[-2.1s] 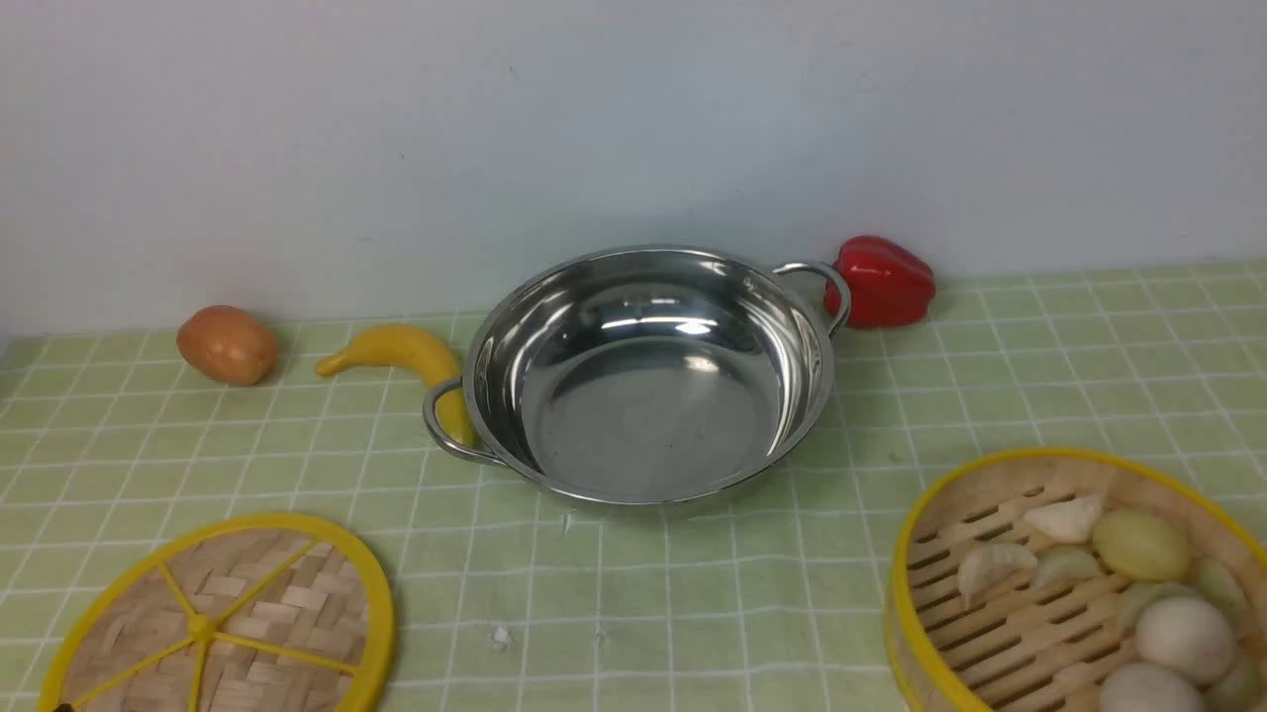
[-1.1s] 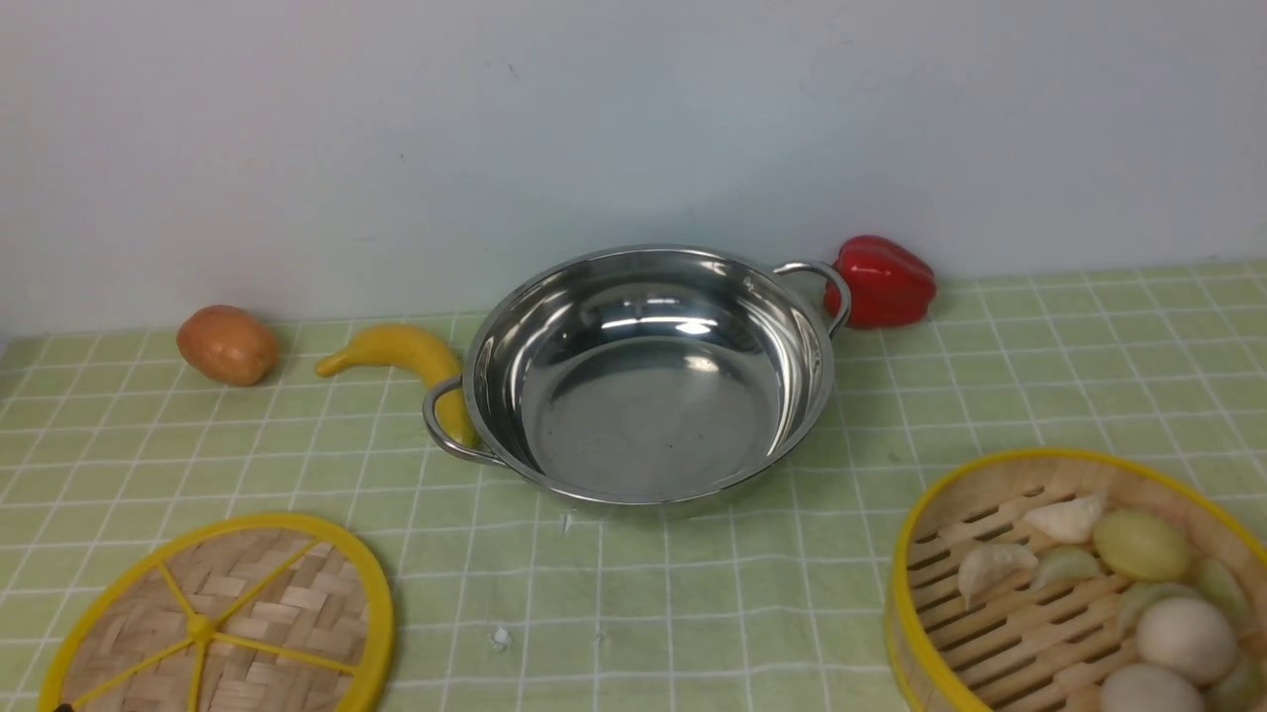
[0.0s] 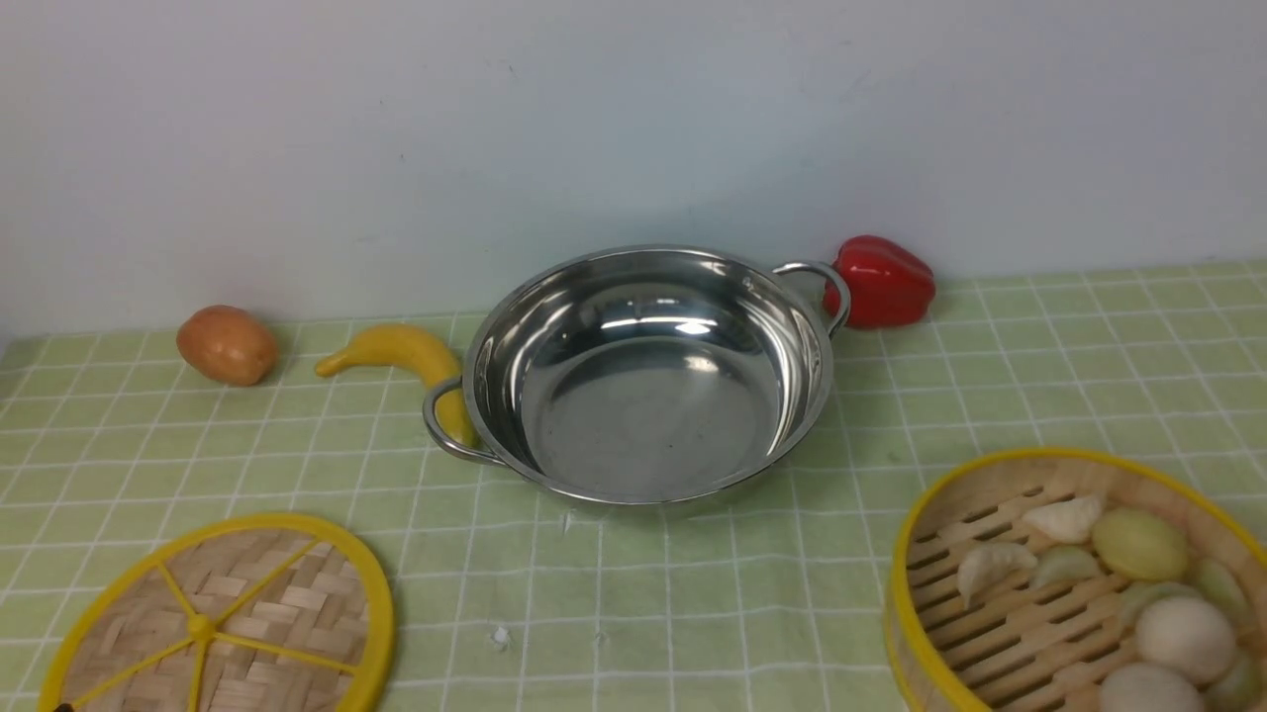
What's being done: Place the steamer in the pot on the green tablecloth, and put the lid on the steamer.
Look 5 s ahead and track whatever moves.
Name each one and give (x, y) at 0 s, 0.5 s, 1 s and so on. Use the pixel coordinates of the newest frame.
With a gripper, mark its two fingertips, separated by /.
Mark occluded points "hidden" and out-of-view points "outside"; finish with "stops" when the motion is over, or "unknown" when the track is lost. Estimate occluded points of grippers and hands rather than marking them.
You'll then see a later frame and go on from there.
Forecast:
bamboo steamer with food: (1091, 609) (1091, 609) (1091, 609) (1091, 609) (1093, 606) (1061, 570) (863, 443) (665, 316) (660, 371) (656, 385) (655, 386)
robot's right gripper: outside outside (1020, 615)/(1049, 592) (966, 675)/(1004, 642) outside/(986, 701) (1000, 669)/(1008, 663) (855, 455)/(859, 444) (654, 440)/(655, 430) (660, 500)/(660, 490) (628, 439)/(639, 365) (600, 3)/outside

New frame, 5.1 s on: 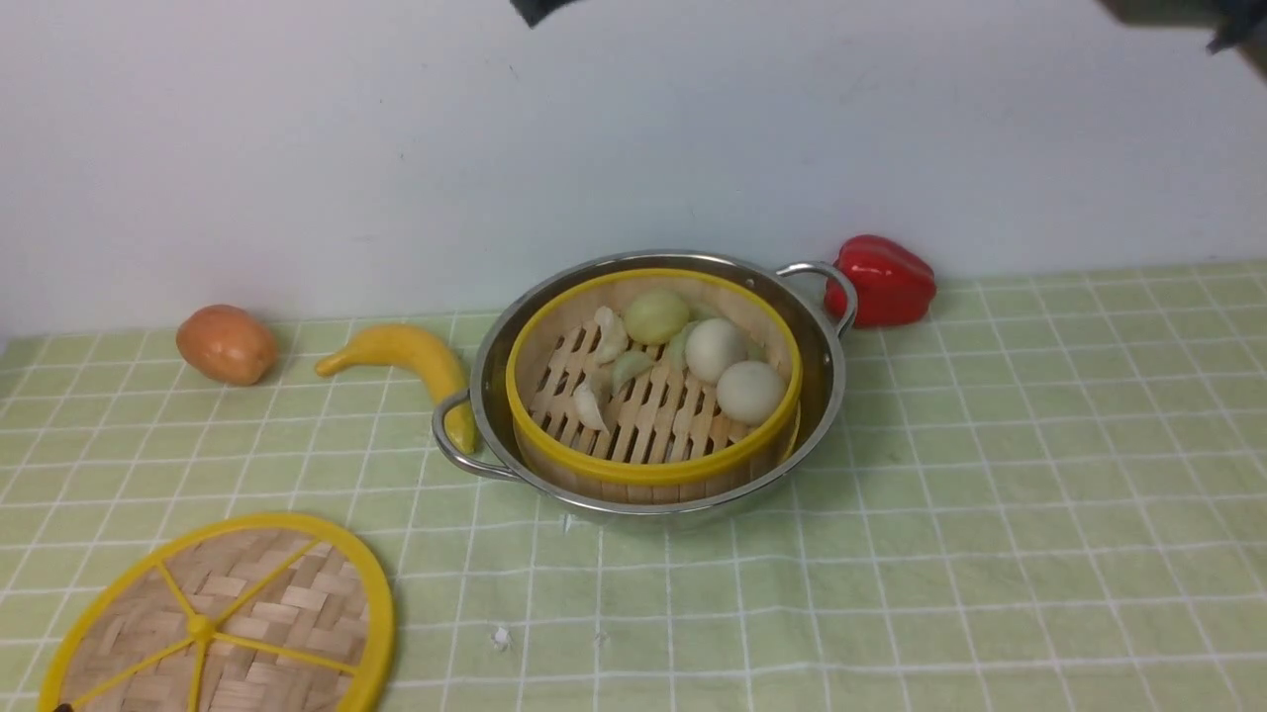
robot's left gripper: outside outside outside outside outside outside (77, 706)/(131, 709) outside (5, 568)/(64, 568) (153, 588)/(199, 586) (184, 619)/(226, 618)
robot's right gripper: outside outside (873, 411)/(882, 404) outside outside outside stops

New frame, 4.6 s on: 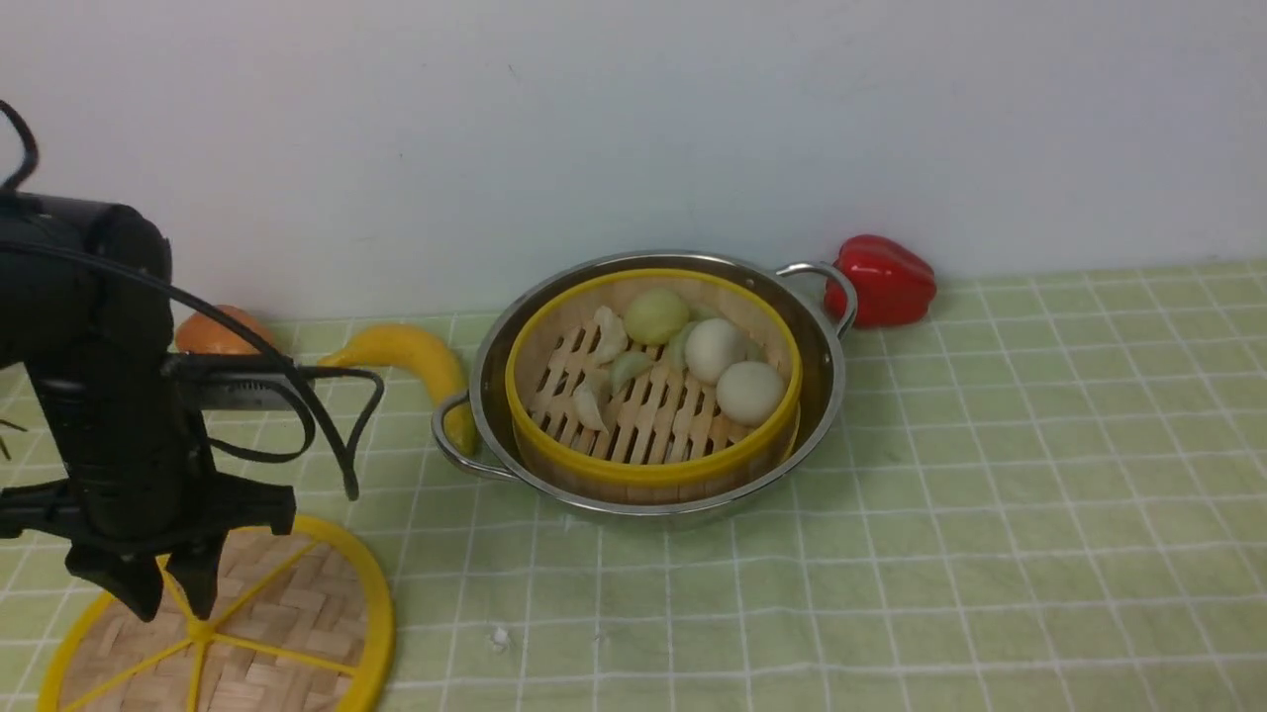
yellow-rimmed woven lid: (214, 645) (214, 645) (211, 646) (281, 340) (475, 290) (651, 300) (645, 246) (631, 301) (618, 356) (643, 347) (649, 351)
robot's left gripper: (156, 607)/(201, 607) (185, 624)/(227, 624) (189, 641)/(210, 641) (204, 311)/(224, 315) (562, 245)/(574, 257) (629, 282)/(640, 294) (623, 215)/(637, 225) (571, 240)/(586, 251) (600, 315)/(612, 327) (635, 308)/(645, 320) (644, 298)/(654, 310)

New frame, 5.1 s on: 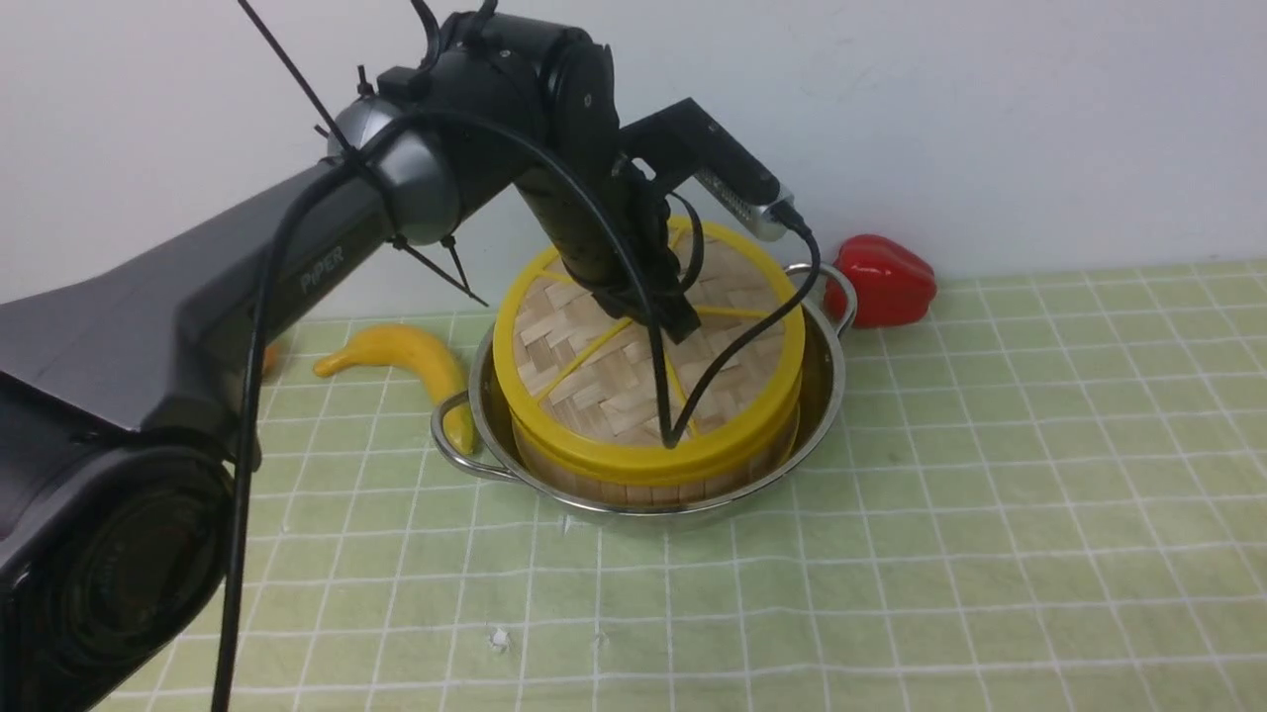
yellow-rimmed woven lid: (649, 352) (653, 360) (653, 348) (653, 333) (651, 314) (643, 341) (646, 359) stops
robot's left gripper: (644, 303)/(655, 315) (651, 311)/(662, 322) (643, 322)/(654, 333) (651, 295)/(663, 305) (653, 283)/(665, 294) (626, 249)/(639, 259) (645, 301)/(657, 310) (652, 309)/(663, 318) (650, 284)/(668, 298) (562, 8)/(646, 50) outside

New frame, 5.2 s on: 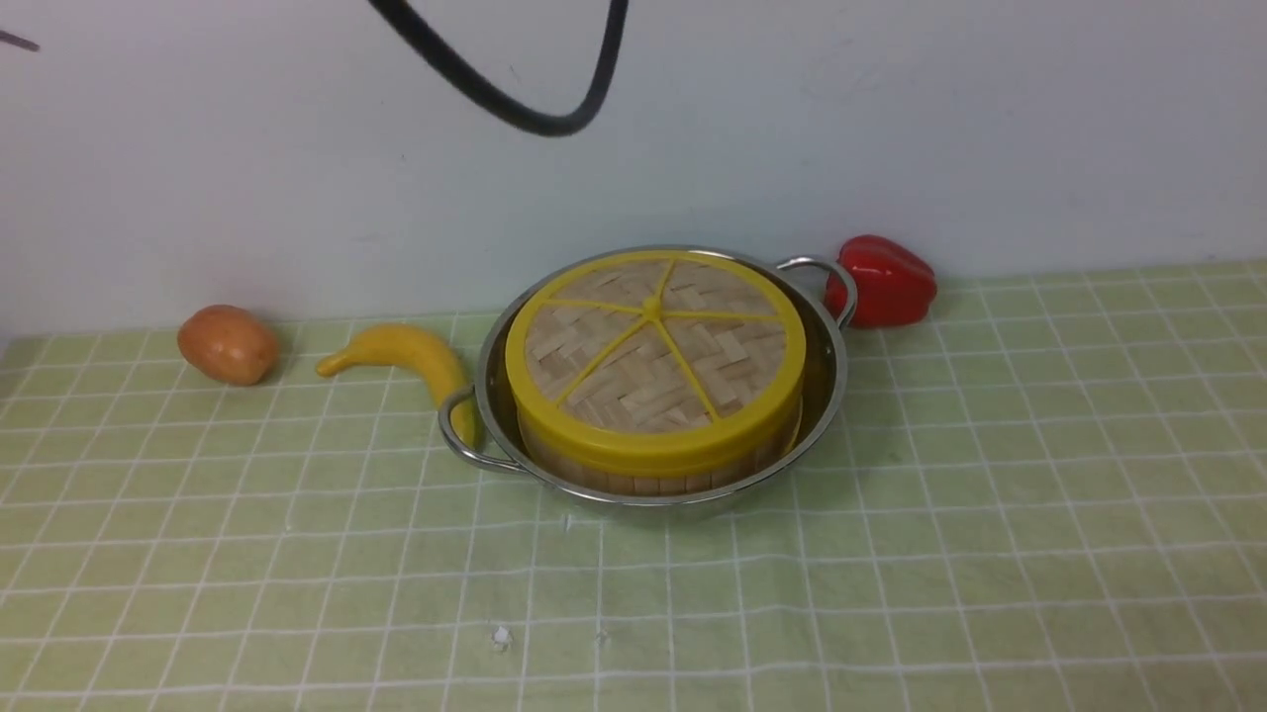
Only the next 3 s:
robot's left gripper: outside (222, 224)/(261, 242) (2, 680)/(52, 682) outside stops

